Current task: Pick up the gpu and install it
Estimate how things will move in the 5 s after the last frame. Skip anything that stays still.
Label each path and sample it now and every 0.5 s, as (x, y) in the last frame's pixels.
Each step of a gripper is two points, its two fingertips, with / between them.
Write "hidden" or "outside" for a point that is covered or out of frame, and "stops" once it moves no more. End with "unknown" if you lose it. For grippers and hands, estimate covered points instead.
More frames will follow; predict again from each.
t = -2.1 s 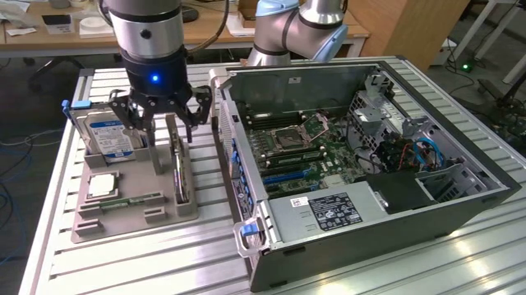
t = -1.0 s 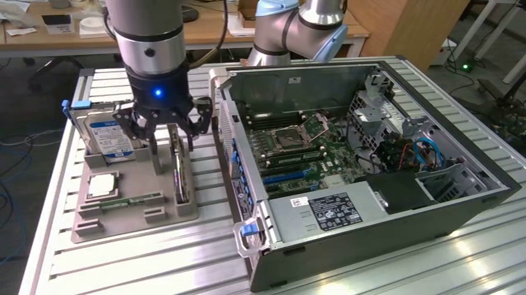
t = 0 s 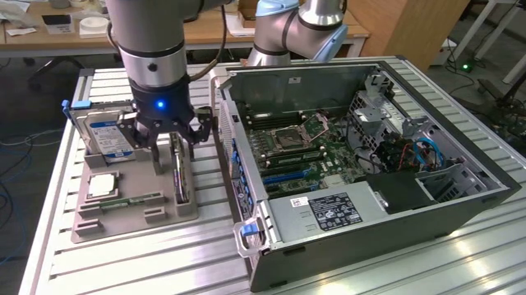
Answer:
gripper: (190, 156)/(159, 159) (191, 159)/(159, 162) (191, 162)/(160, 165) (191, 165)/(161, 168) (192, 168)/(162, 171) (192, 171)/(163, 174) stops

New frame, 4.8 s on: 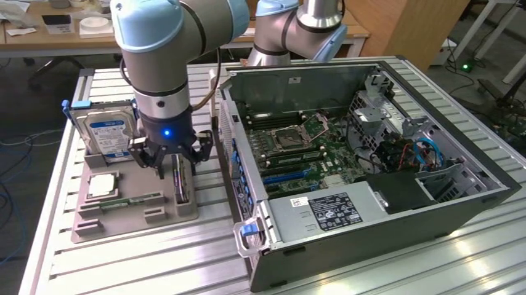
gripper: (192, 173)/(164, 176) (193, 174)/(164, 177) (193, 174)/(164, 177) (191, 174)/(166, 177) (190, 175)/(167, 177) (188, 175)/(170, 177) (185, 176)/(173, 177) stops

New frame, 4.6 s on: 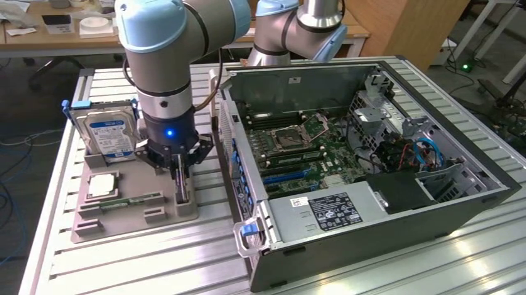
graphics card: (180, 162) (180, 162) (180, 162) (180, 162) (180, 161) (179, 160) (178, 158) (177, 154) (177, 151) (175, 146) (174, 138)
gripper: (187, 176)/(175, 177) (187, 176)/(175, 177) (185, 176)/(176, 177) (185, 176)/(176, 177) (185, 175)/(176, 177) (185, 174)/(175, 175) (184, 170)/(175, 171) (184, 165)/(174, 166) (183, 160)/(173, 161) (182, 155)/(172, 156) (181, 147)/(170, 148)

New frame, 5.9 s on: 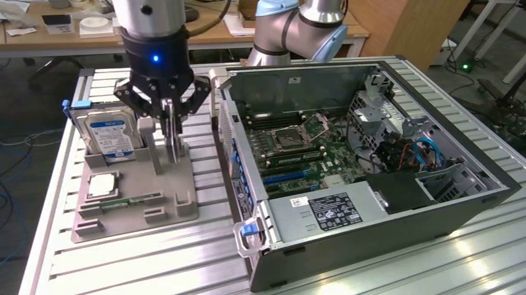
graphics card: (171, 124) (169, 115) (167, 106) (166, 97) (164, 89) (163, 85) (163, 82) (162, 80) (165, 78) (169, 78) (172, 78)
gripper: (178, 131)/(167, 132) (177, 122)/(165, 122) (175, 112)/(163, 113) (174, 103)/(161, 104) (173, 95)/(160, 96) (172, 89)/(158, 90) (171, 86)/(158, 87) (171, 86)/(158, 87) (175, 86)/(162, 87) (178, 86)/(165, 86) (181, 85)/(168, 86)

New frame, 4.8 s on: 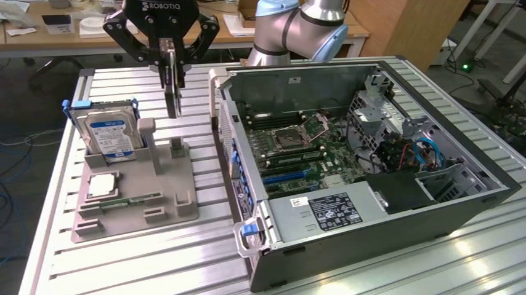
graphics card: (171, 78) (175, 77) (178, 77) (182, 76) (186, 76) (190, 76) (195, 76) (200, 76) (204, 75) (209, 75) (213, 75)
gripper: (180, 86)/(167, 86) (183, 85)/(169, 86) (186, 85)/(173, 85) (189, 85)/(176, 85) (193, 84)/(180, 85) (197, 84)/(184, 84) (201, 84)/(188, 84) (205, 83)/(193, 84) (209, 83)/(197, 83) (213, 83)/(201, 83) (217, 82)/(205, 83)

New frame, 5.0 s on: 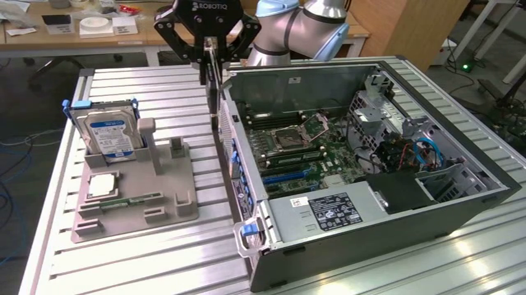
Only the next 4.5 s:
graphics card: (213, 75) (217, 75) (221, 74) (224, 74) (228, 74) (231, 74) (234, 74) (237, 73) (241, 73) (244, 73)
gripper: (217, 82)/(205, 83) (221, 82)/(209, 82) (224, 82)/(212, 82) (227, 81)/(215, 82) (230, 81)/(218, 82) (233, 81)/(221, 81) (236, 81)/(224, 81) (238, 81)/(226, 81) (241, 80)/(229, 81) (245, 80)/(233, 81)

